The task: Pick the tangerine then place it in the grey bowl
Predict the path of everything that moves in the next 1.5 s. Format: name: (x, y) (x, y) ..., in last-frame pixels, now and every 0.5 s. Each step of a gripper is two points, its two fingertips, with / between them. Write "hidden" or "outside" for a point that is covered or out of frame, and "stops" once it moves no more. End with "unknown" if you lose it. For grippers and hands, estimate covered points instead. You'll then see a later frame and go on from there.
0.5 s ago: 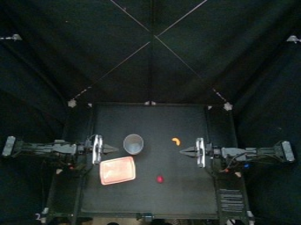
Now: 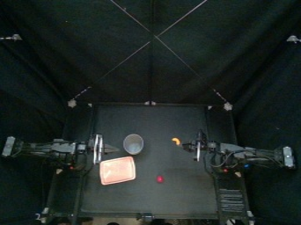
robot's right gripper: (177, 146)/(178, 145) (177, 139)/(183, 132) (175, 146)/(181, 140) (174, 147)/(180, 141)

